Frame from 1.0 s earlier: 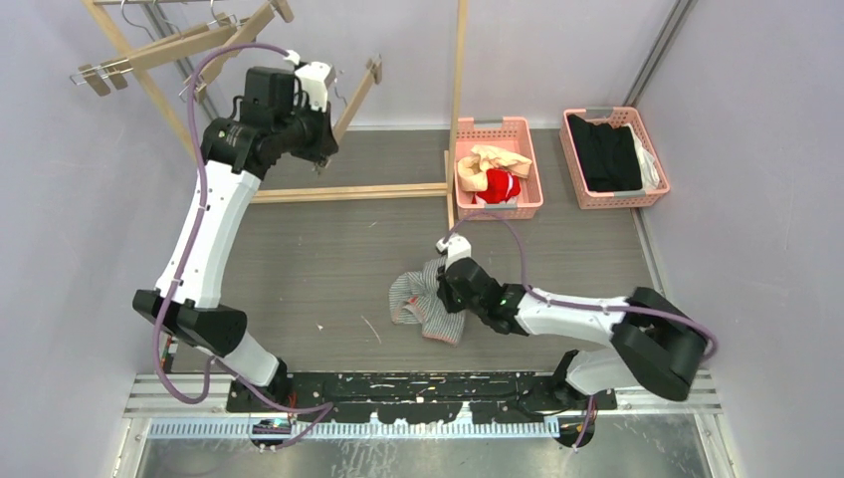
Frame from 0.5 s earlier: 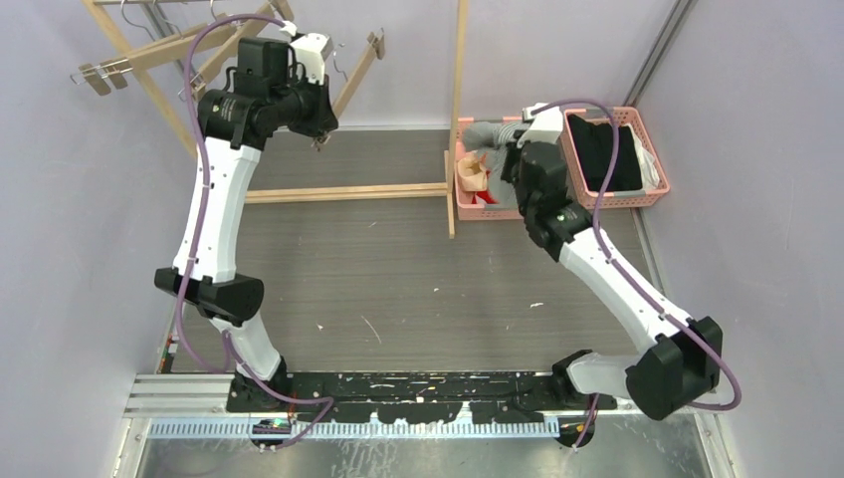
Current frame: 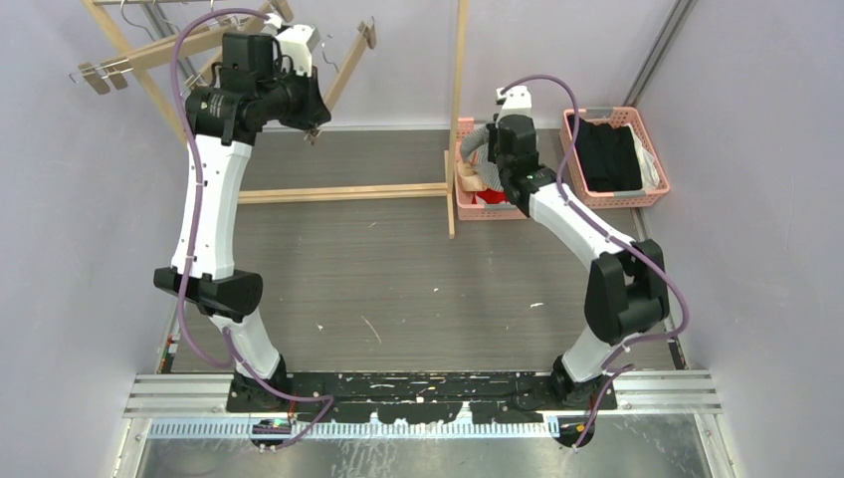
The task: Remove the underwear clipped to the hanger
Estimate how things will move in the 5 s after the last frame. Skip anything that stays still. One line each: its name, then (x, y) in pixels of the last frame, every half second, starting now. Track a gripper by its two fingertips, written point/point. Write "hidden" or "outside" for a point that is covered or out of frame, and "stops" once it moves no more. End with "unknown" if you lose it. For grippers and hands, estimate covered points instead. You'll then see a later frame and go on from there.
grey striped underwear: (487, 157) (491, 162) (487, 172) (486, 176) (487, 177) (490, 177) stops
wooden clip hanger: (339, 82) (331, 70) (323, 59) (312, 48) (306, 48) (306, 43) (311, 41) (312, 41) (310, 42) stops
robot's left gripper: (324, 114)/(327, 115) (317, 104)/(320, 105) (309, 95)/(312, 96) (303, 83)/(306, 83) (298, 86)/(301, 86) (298, 69)/(301, 69) (302, 76)/(305, 76) (302, 67)/(305, 67) (285, 59)/(311, 62) (235, 60)/(283, 66) (211, 194)/(265, 196)
robot's right gripper: (501, 136)/(503, 136) (506, 144)/(508, 144) (499, 172)/(501, 172) (488, 188)/(509, 188) (494, 179)/(518, 180) (508, 167)/(535, 169) (526, 154)/(558, 158) (537, 153)/(570, 157) (528, 161)/(561, 163) (528, 166)/(571, 166) (562, 183)/(610, 191)

